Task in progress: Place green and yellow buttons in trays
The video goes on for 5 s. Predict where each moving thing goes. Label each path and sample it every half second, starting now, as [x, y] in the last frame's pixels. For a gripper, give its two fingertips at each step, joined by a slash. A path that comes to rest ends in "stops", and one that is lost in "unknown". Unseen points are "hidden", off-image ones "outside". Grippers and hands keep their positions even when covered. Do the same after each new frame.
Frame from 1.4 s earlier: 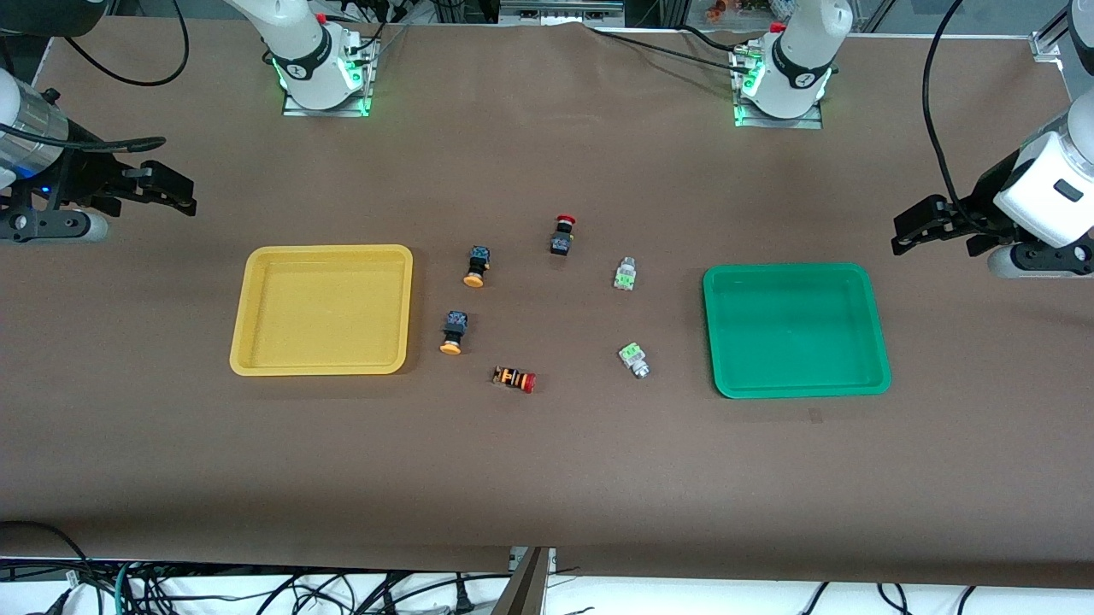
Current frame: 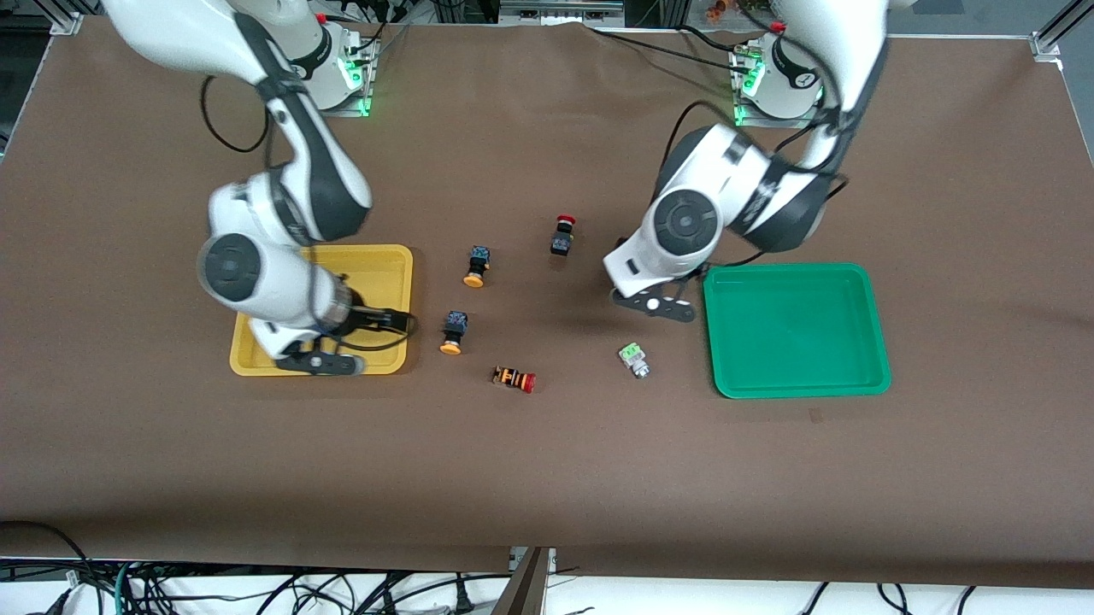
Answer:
yellow button with black body: [453, 331] [453, 331] [453, 331] [448, 336] [329, 328] hidden [304, 316] stops
yellow button with black body: [477, 266] [477, 266] [477, 266] [477, 266] [477, 266] [477, 266] [477, 266] [467, 272] [453, 280] [412, 296] [359, 315]
green and white button: hidden hidden [626, 273] hidden hidden hidden [759, 316] stops
green and white button: [634, 359] [634, 359] [634, 359] [634, 359] [634, 359] [634, 359] hidden hidden hidden hidden [810, 371]
robot's left gripper: [633, 258]/[683, 271] [601, 264]/[642, 278] [615, 270]/[633, 277] [693, 286]/[714, 290] [746, 311]/[769, 316] [695, 329]/[744, 334] [605, 336]/[649, 324] [602, 348]/[642, 334] [617, 355]/[636, 347] [680, 342]/[702, 338] [799, 359]/[820, 364]
robot's right gripper: [349, 325]/[398, 329] [412, 339]/[456, 345] [429, 333]/[472, 340] [440, 333]/[461, 336] [318, 329]/[340, 327] [290, 317]/[318, 314] [415, 278]/[459, 284] [465, 265]/[503, 274] [462, 270]/[481, 274] [350, 308]/[371, 308] [283, 329]/[329, 328]

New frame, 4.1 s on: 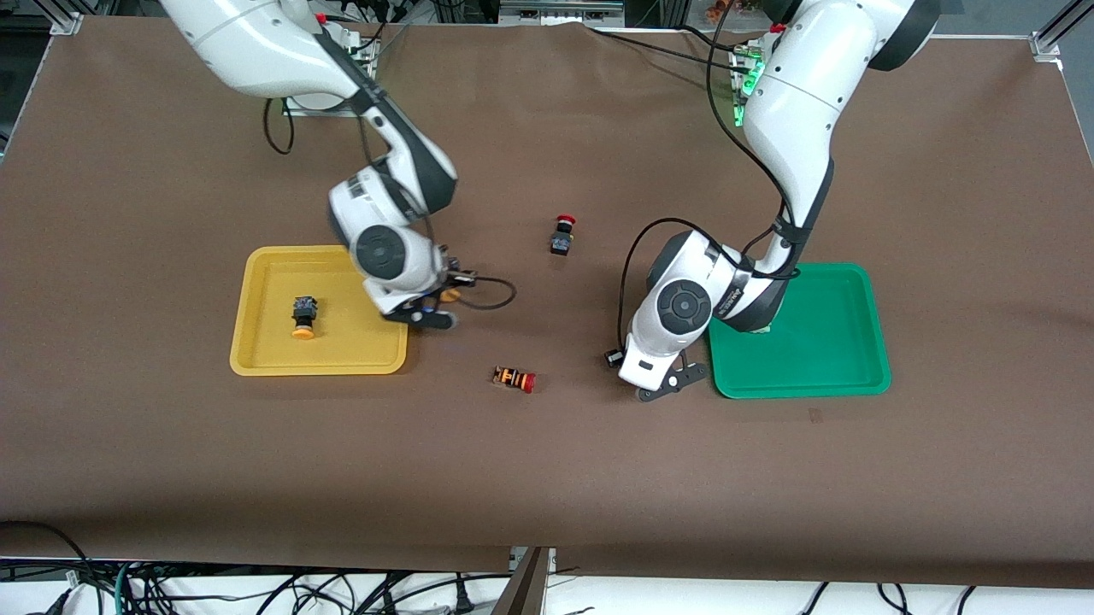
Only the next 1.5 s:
yellow button with black body: [450, 282] [397, 301] [347, 319] [347, 319]
robot's left gripper: [621, 358]/[639, 351] [721, 343]/[744, 342] [801, 358]/[821, 363] [789, 354]/[836, 367]
robot's right gripper: [438, 279]/[458, 282] [343, 310]/[364, 310] [246, 318]/[300, 318] [175, 233]/[239, 232]

